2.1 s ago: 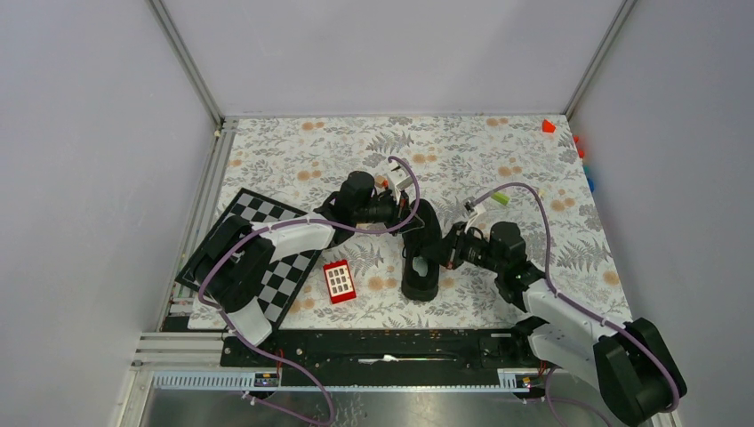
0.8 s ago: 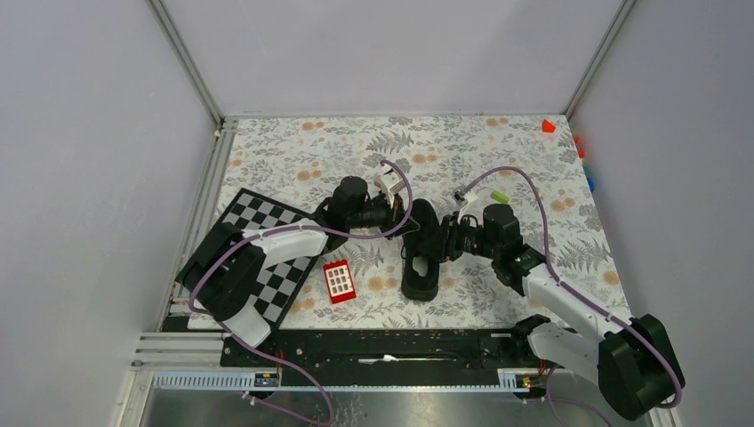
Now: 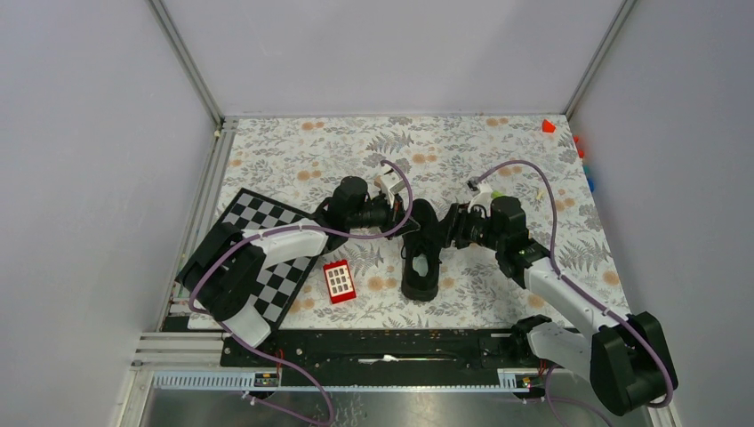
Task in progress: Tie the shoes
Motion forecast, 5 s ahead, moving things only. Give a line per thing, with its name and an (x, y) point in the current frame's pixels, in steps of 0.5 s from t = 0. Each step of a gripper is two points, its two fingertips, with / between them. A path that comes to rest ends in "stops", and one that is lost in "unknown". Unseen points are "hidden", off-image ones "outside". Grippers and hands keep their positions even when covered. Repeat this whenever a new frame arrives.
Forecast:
robot's right gripper: (425, 231)/(435, 229) (435, 227)/(438, 228) (429, 234)/(431, 234) (425, 238)/(427, 238) (419, 237)/(421, 236) (419, 236)/(422, 236) (418, 234)/(422, 233) (413, 237)/(415, 236) (415, 242)/(415, 242) (411, 249)/(413, 247) (411, 244)/(416, 242)

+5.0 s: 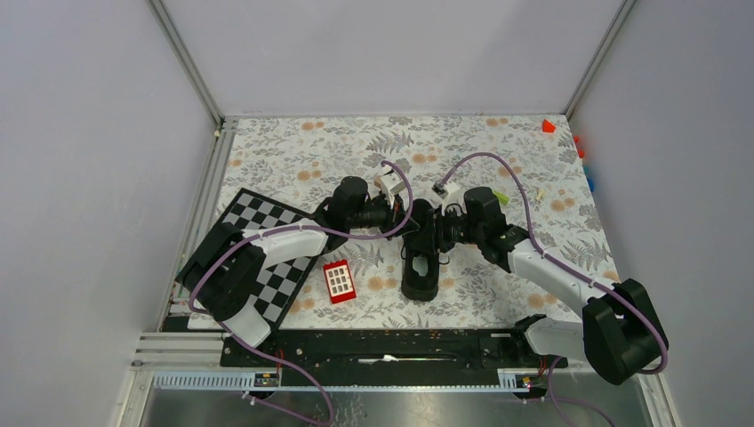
robot's right gripper: (411, 244)/(416, 241) (407, 242)/(412, 239) (410, 244)/(412, 243) (412, 244)/(412, 244) (424, 237)/(424, 237) (432, 230)/(432, 230) (435, 227)/(435, 227) (433, 228)/(433, 228) (428, 221)/(429, 222) (430, 218)/(435, 222) (431, 219)/(436, 223)

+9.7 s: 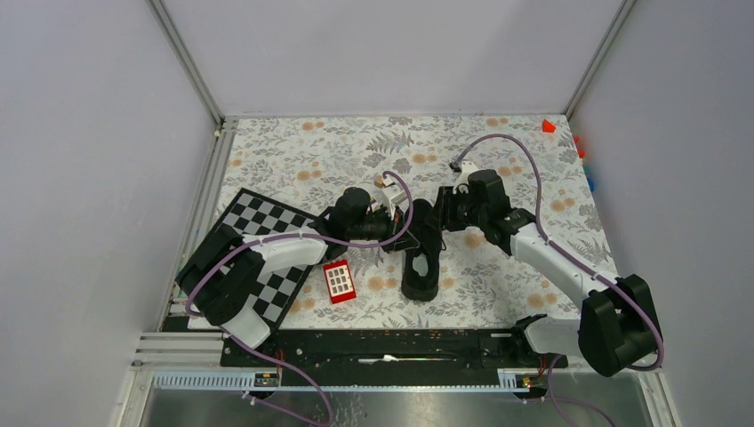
robot's right gripper: (426, 220)/(434, 219) (425, 224)/(433, 223) (425, 226)/(429, 226) (428, 224)/(428, 224) (432, 238)/(433, 238) (431, 235)/(434, 234) (431, 237)/(431, 237) (429, 241)/(429, 241) (428, 247)/(428, 247) (425, 247)/(427, 246) (426, 247)/(437, 244)

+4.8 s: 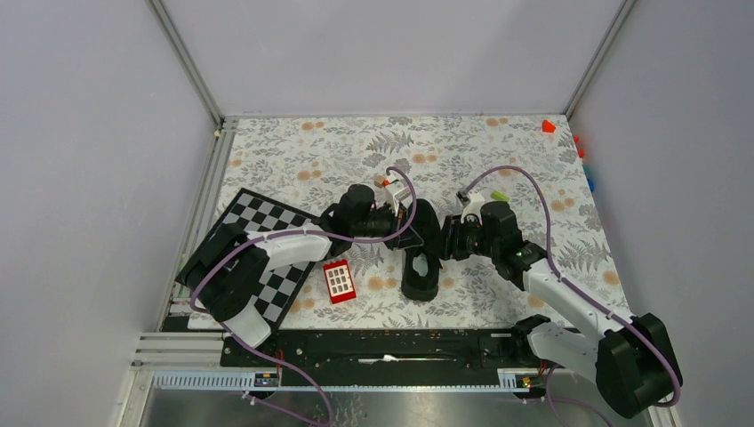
robot's right gripper: (426, 247)/(434, 245) (427, 243)/(444, 239) (439, 234)/(453, 235) (435, 231)/(449, 232) (432, 234)/(444, 234) (429, 233)/(437, 233) (429, 234)/(430, 234) (425, 232)/(430, 232) (427, 232)/(427, 232) stops

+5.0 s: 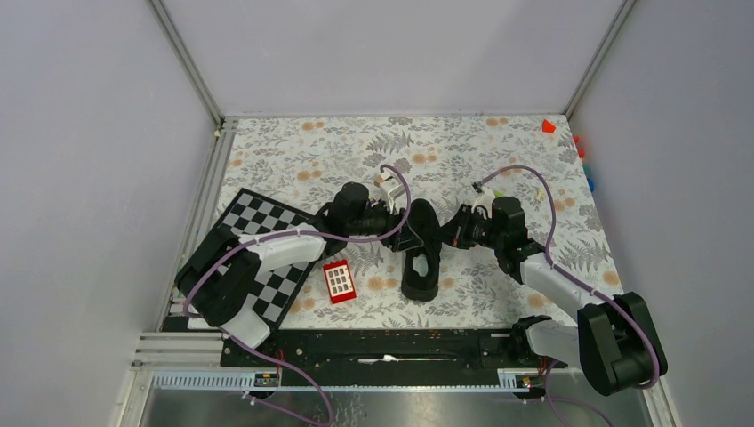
robot's left gripper: (414, 232)/(423, 241) (397, 223)/(412, 234) (390, 233)/(406, 237) (403, 242)/(412, 243) (407, 242)/(407, 242) (399, 227)/(399, 227) (389, 230)/(390, 230) (384, 232)/(385, 232) (382, 232)/(382, 232) (377, 235)/(377, 235) (375, 235)/(375, 235)

